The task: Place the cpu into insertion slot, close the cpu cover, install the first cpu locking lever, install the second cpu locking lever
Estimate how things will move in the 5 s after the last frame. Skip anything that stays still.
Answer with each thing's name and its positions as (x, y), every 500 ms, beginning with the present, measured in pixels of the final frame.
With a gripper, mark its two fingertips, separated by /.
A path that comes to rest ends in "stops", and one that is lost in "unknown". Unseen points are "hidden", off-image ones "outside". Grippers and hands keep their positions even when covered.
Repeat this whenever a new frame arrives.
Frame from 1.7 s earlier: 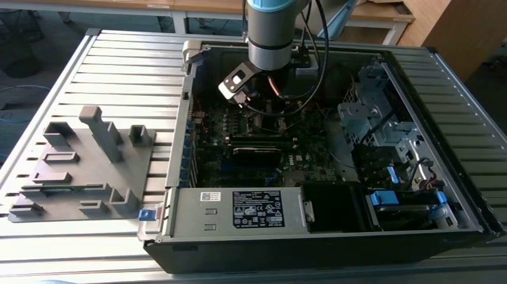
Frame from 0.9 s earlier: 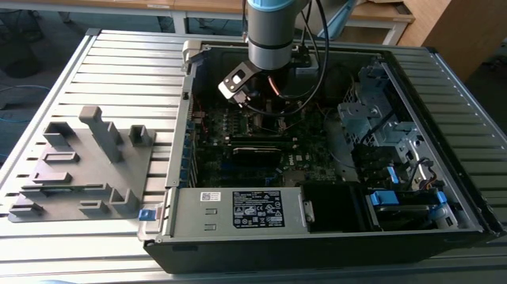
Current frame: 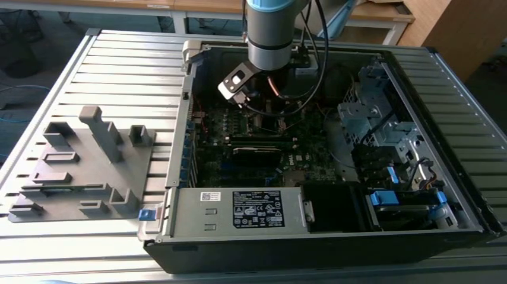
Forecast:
gripper: (269, 132)/(268, 118) (269, 132)/(268, 118) (269, 132)/(268, 118) (269, 132)/(268, 118) (269, 133)/(267, 117) (270, 131)/(268, 114) (270, 129)/(268, 112) (270, 129)/(268, 112) (270, 128)/(268, 114) (269, 124)/(269, 118) (269, 121)/(269, 121)

